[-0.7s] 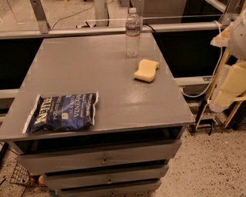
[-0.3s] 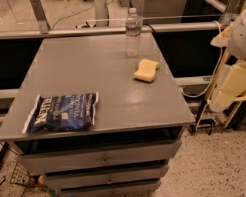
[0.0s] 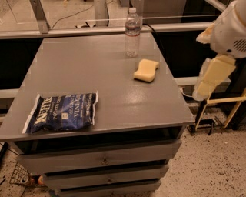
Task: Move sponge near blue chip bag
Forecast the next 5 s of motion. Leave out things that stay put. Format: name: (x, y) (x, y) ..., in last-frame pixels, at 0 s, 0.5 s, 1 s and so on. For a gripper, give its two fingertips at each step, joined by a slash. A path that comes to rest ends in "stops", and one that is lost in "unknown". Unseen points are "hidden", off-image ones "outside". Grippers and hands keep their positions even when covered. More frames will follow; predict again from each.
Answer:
yellow sponge: (146, 70) (146, 70) (146, 70) (146, 70) (146, 70) (146, 71) (145, 71) (146, 60) (143, 46) (137, 37) (129, 38)
robot gripper: (197, 40)/(198, 98) (178, 42)/(174, 88) (165, 45)/(157, 84) (156, 48)/(147, 83) (151, 49)/(141, 82) (146, 59)/(141, 79) (141, 68)/(140, 77) (141, 57)/(141, 65) (138, 43)/(137, 51) (132, 34)/(131, 41) (123, 36)/(121, 43)

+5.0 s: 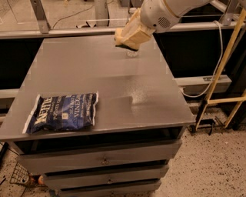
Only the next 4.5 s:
yellow sponge: (129, 38) (112, 48) (95, 58) (80, 69) (73, 81) (69, 88) stops
robot gripper: (123, 36)/(121, 43) (106, 47)/(105, 55) (89, 58)/(88, 66) (73, 70)/(74, 78) (66, 81)/(67, 89) (63, 87)/(64, 96) (62, 88)/(63, 96) (66, 81)/(76, 100) (69, 74)/(88, 104) (71, 70)/(97, 107)

